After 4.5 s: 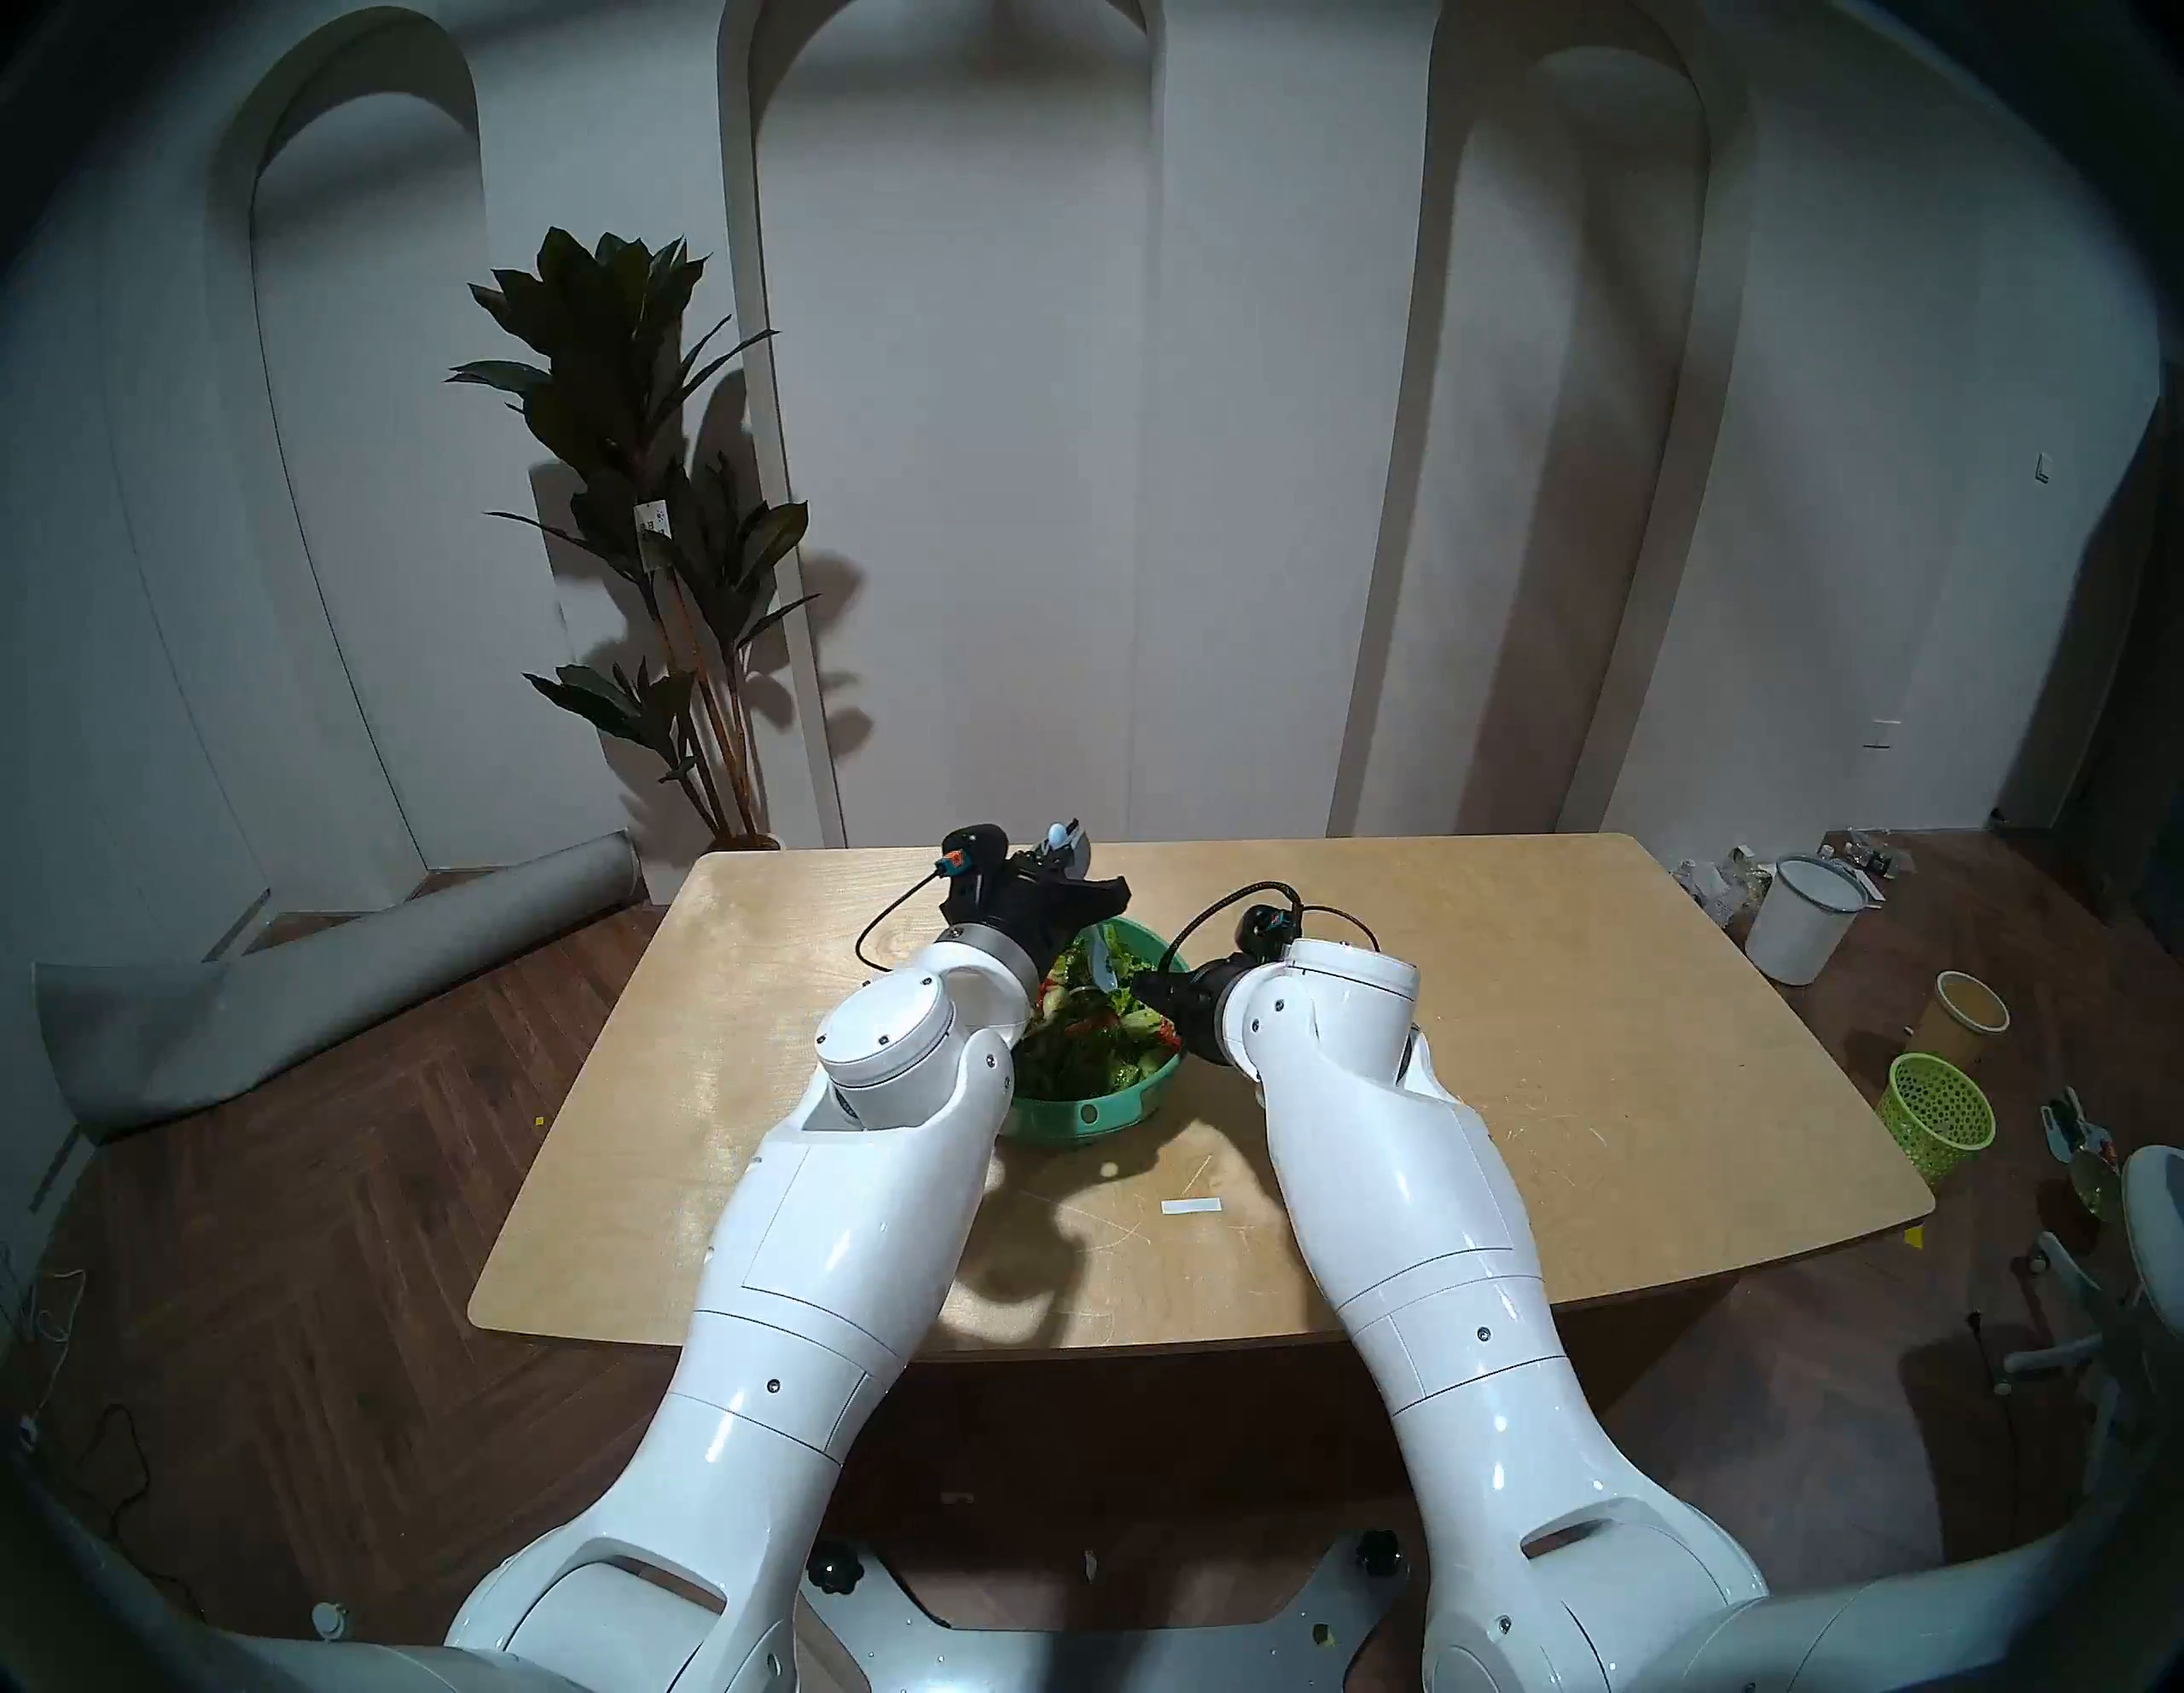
light blue spoon: (1082, 908) (1061, 898) (1041, 887) (1053, 896) (1065, 894) (1071, 898) (1070, 908) (1068, 918) (1058, 928) (1044, 948) (1032, 980)
left gripper: (1068, 823)/(1078, 819) (1070, 812)/(1078, 816) (1071, 802)/(1078, 812) (1093, 812)/(1097, 823) (1111, 814)/(1113, 824) (1119, 821)/(1118, 831) (1117, 834)/(1115, 844) (1116, 846)/(1113, 857) (1104, 860)/(1104, 870) (1087, 881)/(1087, 892) (1072, 920)/(1070, 930)

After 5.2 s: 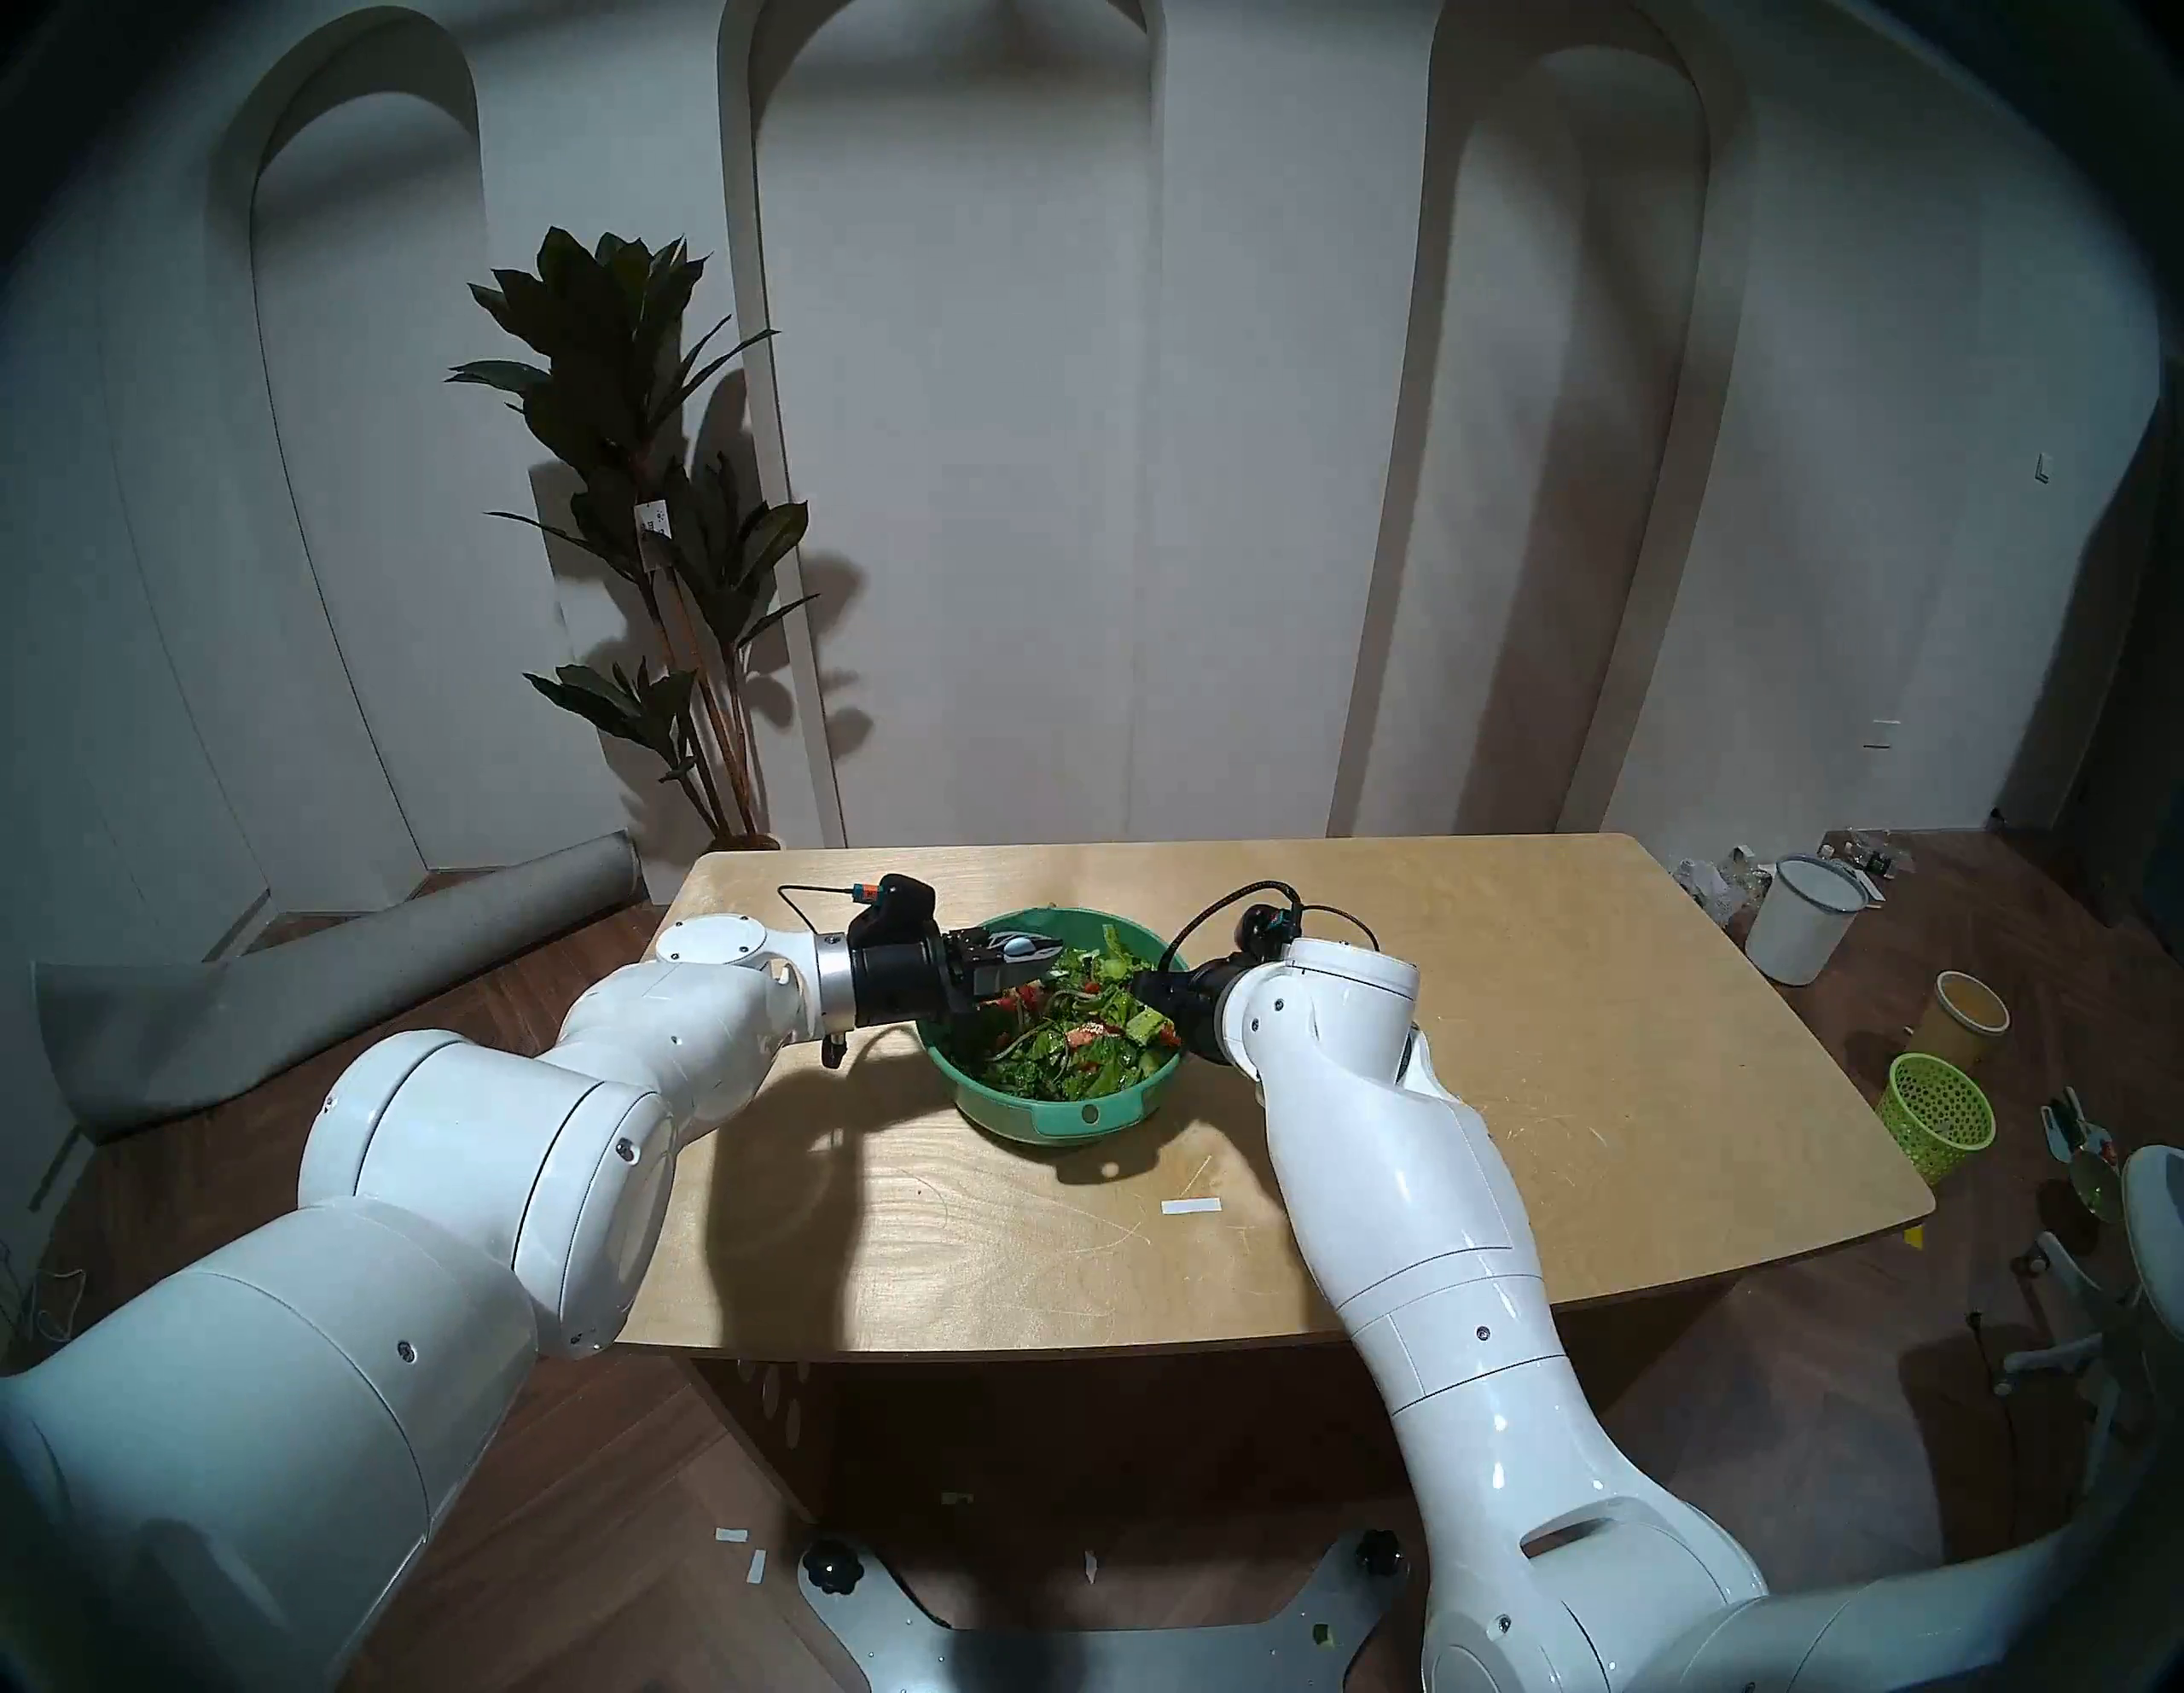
light blue spoon: (1027, 997) (1016, 1005) (1016, 985) (1011, 914) (1012, 850) (1008, 827) (999, 828) (990, 829) (994, 842) (972, 867) (947, 903)
left gripper: (1065, 942)/(1061, 952) (1051, 953)/(1050, 964) (1045, 937)/(1045, 947) (1028, 864)/(1031, 874) (1019, 801)/(1023, 811) (1011, 779)/(1014, 789) (1000, 780)/(1004, 791) (990, 782)/(993, 792) (997, 794)/(1000, 804) (977, 821)/(981, 831) (954, 859)/(958, 869)

